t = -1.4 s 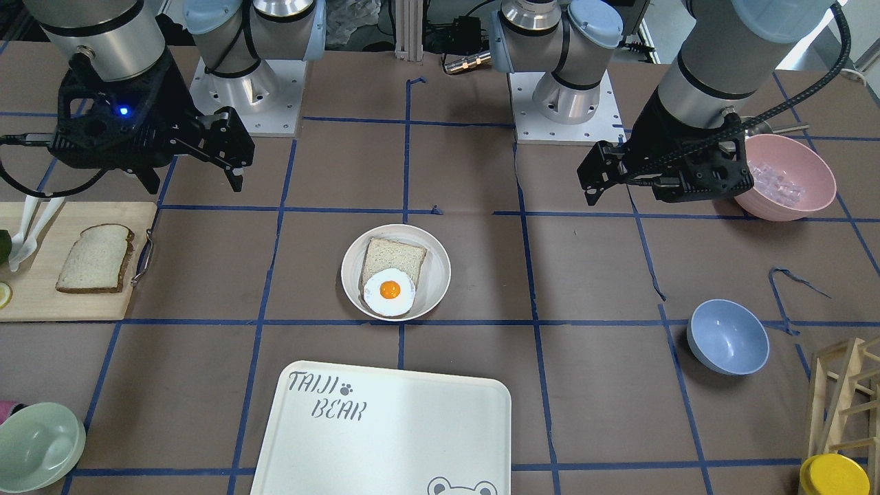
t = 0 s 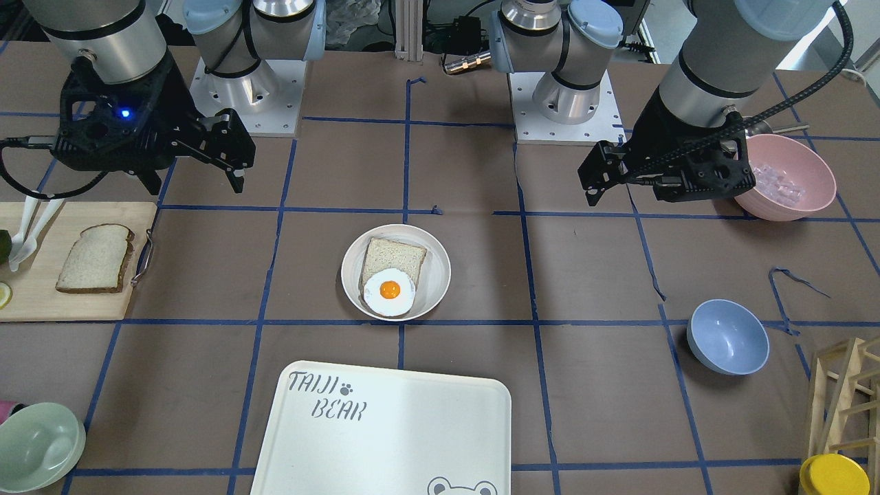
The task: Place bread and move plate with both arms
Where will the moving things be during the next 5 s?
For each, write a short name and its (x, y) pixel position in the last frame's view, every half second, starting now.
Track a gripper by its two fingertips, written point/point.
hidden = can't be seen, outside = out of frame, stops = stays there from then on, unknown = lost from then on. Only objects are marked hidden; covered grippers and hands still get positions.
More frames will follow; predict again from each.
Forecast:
robot's right gripper: (237, 187)/(162, 188) (238, 187)/(162, 189) (236, 188)/(160, 190) (235, 189)/(160, 191) (213, 199)/(140, 198) (153, 242)/(91, 237) (147, 248)/(93, 242) (138, 244)/(107, 240) (135, 247)/(107, 243) (137, 248)/(111, 245) (128, 247)/(123, 246)

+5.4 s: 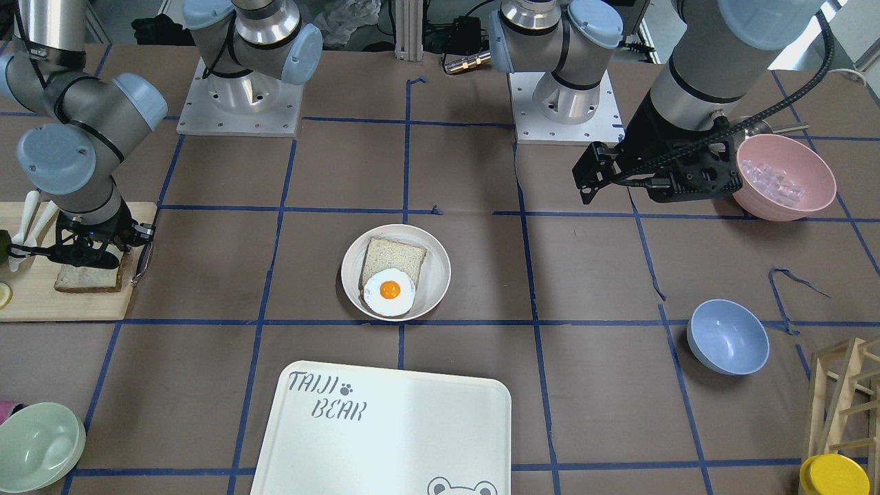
bread slice with brown crust: (93, 258) (87, 271) (108, 279) (204, 272) (300, 264) (364, 260) (372, 262) (380, 264) (390, 269) stops
robot's right gripper: (127, 246)/(126, 246) (116, 250)/(115, 250) (99, 251)/(97, 250) (174, 246)/(172, 245) (337, 237)/(335, 236) (401, 230)/(399, 230) (413, 237)/(412, 236) (406, 239)/(405, 239) (408, 240)/(405, 239) (417, 243)/(395, 237) (402, 246)/(349, 239)

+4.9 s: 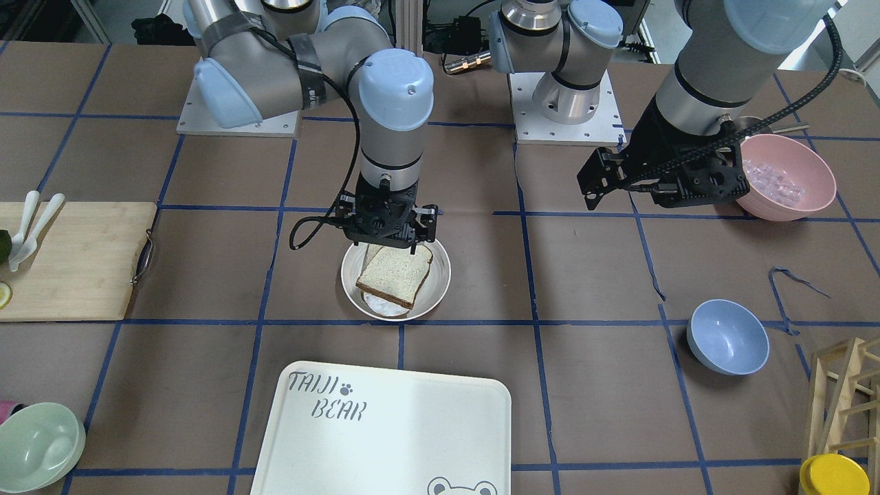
bread slice with brown crust: (395, 272) (395, 272) (395, 272) (395, 272) (395, 272) (395, 272) (395, 272) (398, 277) (403, 282) (406, 302) (408, 354)
round white plate: (396, 272) (396, 272) (396, 272) (396, 272) (396, 272) (396, 272) (396, 272) (400, 278) (404, 283) (408, 303) (410, 357)
pale bread slice: (393, 265) (393, 265) (393, 265) (393, 265) (393, 265) (393, 265) (393, 265) (397, 271) (400, 277) (403, 298) (405, 351)
fried egg: (389, 292) (389, 292) (389, 292) (389, 292) (389, 292) (389, 292) (389, 292) (394, 298) (399, 305) (404, 327) (410, 385)
robot's left gripper: (650, 199)/(591, 204) (649, 199)/(591, 205) (629, 222)/(574, 228) (570, 258)/(517, 257) (514, 286)/(465, 279) (479, 294)/(455, 288) (460, 294)/(439, 288) (447, 290)/(436, 286) (444, 289)/(442, 288) (468, 296)/(466, 296) (487, 331)/(485, 331)
robot's right gripper: (407, 247)/(359, 239) (337, 231)/(276, 231) (288, 186)/(217, 191) (277, 180)/(204, 185) (272, 187)/(198, 192) (269, 190)/(194, 195) (265, 191)/(190, 196) stops

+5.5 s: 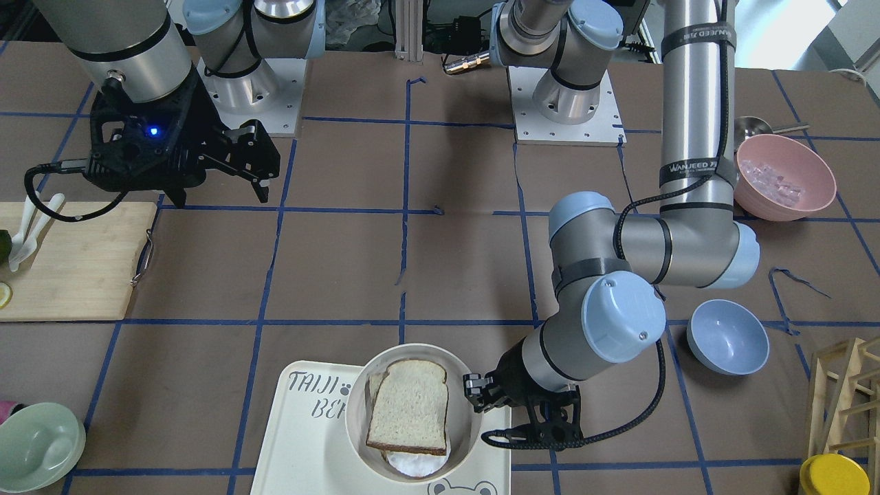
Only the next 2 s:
bread slice with brown crust: (410, 407) (401, 432) (394, 441) (388, 451) (386, 452)
round white plate: (413, 412) (405, 436) (399, 445) (393, 453) (392, 455)
pale bread slice: (407, 406) (398, 432) (392, 441) (385, 451) (384, 452)
robot's left gripper: (481, 403)/(479, 403) (465, 448)/(463, 448) (469, 451)/(450, 451) (522, 421)/(470, 423) (617, 333)/(559, 337)

